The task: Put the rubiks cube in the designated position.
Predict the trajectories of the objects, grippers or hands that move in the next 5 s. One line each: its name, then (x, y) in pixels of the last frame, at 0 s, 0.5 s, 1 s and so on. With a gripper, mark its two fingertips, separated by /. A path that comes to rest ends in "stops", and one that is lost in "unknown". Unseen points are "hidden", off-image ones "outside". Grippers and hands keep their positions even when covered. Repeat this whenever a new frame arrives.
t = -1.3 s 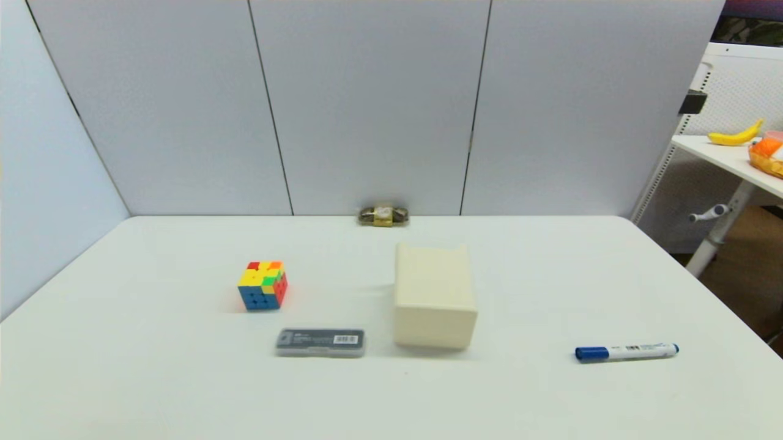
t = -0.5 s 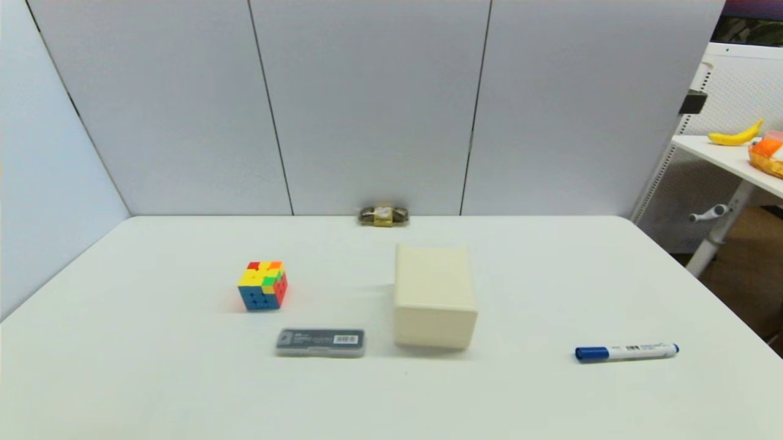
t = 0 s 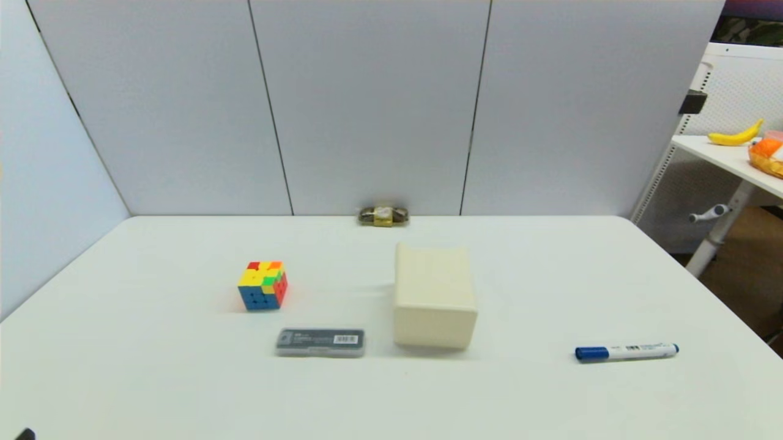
multicolored Rubik's cube: (263, 286) (263, 286) (263, 286) (263, 286) (263, 286) (263, 286) (263, 286) (263, 286) (263, 286) (264, 286) (281, 249)
robot's left gripper: outside outside outside/(90, 141) (63, 181)/(150, 200) (89, 195)/(170, 212) (143, 234)/(210, 253) (191, 248)/(248, 266) (238, 261)/(287, 276) (250, 271)/(298, 281) (259, 274)/(287, 280) (258, 266)/(286, 272)

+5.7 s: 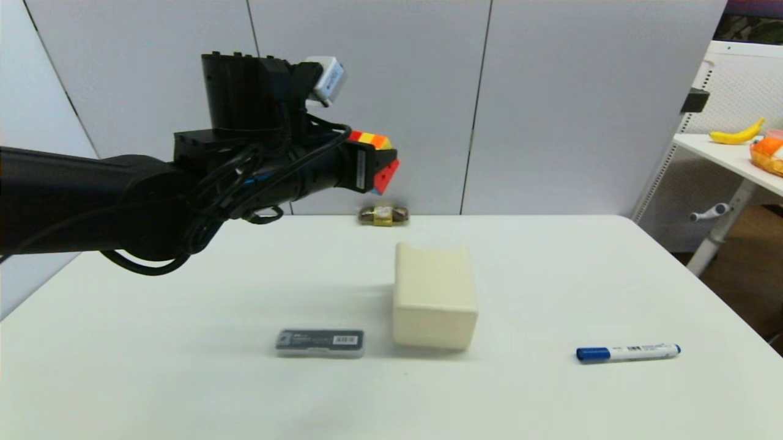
multicolored Rubik's cube: (369, 163) (452, 186) (492, 218) (520, 252) (514, 276) (513, 284) (509, 308) (508, 314) stops
robot's left gripper: (365, 147)/(398, 156) (443, 161)/(479, 172) (493, 206)/(532, 223) (515, 234)/(553, 254) (510, 256)/(546, 278) (510, 260)/(548, 283) (501, 258)/(554, 290) (474, 219)/(530, 246) (406, 177)/(456, 194) (255, 181)/(305, 191) (91, 213)/(170, 219)

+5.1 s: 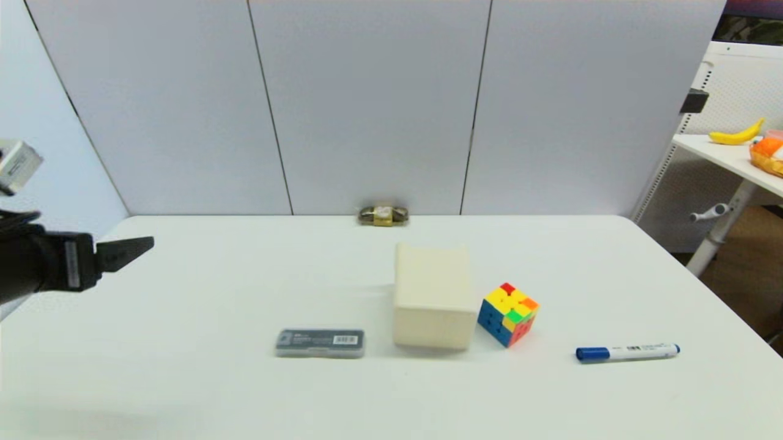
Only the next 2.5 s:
robot's left gripper: (57, 237)/(144, 243) outside/(94, 398) outside outside stops

